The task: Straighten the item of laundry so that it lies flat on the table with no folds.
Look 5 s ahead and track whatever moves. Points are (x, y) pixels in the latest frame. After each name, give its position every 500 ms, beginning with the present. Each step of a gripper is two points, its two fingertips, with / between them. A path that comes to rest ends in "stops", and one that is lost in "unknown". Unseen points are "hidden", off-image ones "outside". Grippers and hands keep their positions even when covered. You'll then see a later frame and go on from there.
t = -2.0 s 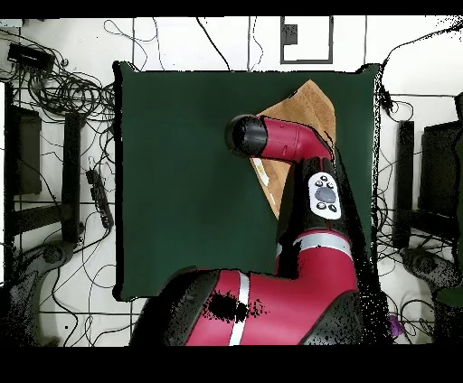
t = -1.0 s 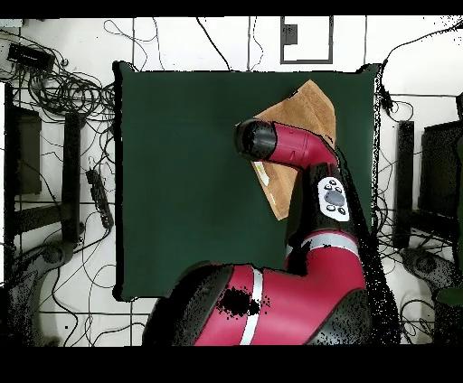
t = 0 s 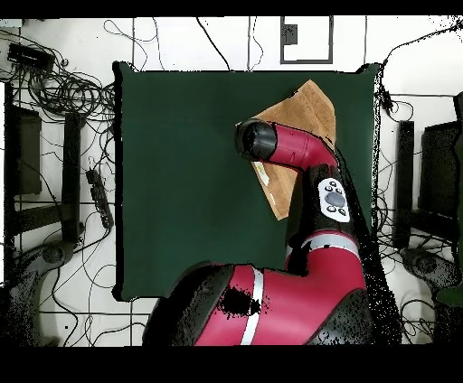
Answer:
gripper: (248, 129)/(262, 128) (252, 129)/(256, 129) (253, 129)/(253, 129) (253, 129)/(253, 129) (253, 129)/(253, 129) (253, 129)/(253, 129) (252, 129)/(252, 129) (247, 129)/(247, 129) (240, 129)/(240, 129) stops

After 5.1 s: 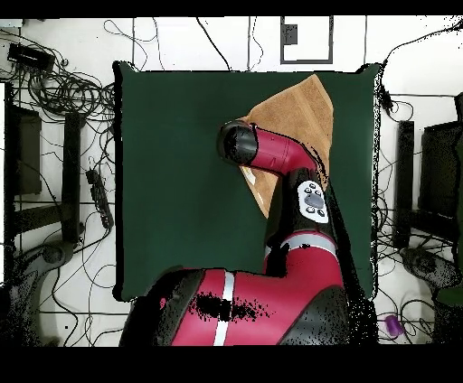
tan towel: (284, 143) (284, 143) (284, 143) (280, 143) (275, 142) (271, 142) (269, 142) stops
gripper: (239, 129)/(239, 129) (239, 129)/(239, 129) (239, 129)/(239, 129) (234, 129)/(234, 129) (228, 130)/(228, 130) (225, 131)/(225, 131) (221, 131)/(221, 131) stops

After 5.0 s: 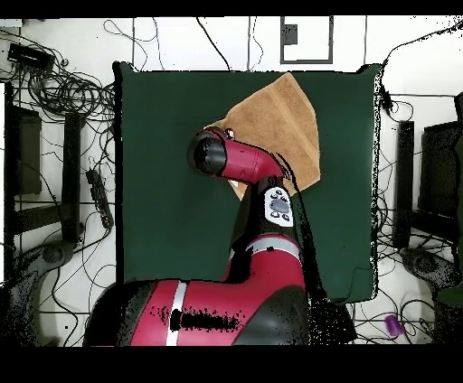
tan towel: (266, 143) (258, 144) (252, 145) (250, 145) (243, 146) (242, 146) (237, 146) (231, 147) stops
gripper: (218, 132)/(218, 132) (208, 137)/(208, 137) (200, 139)/(200, 139) (198, 141)/(198, 141) (189, 144)/(189, 144) (188, 144)/(188, 144) (182, 146)/(182, 146) (176, 150)/(176, 150) stops

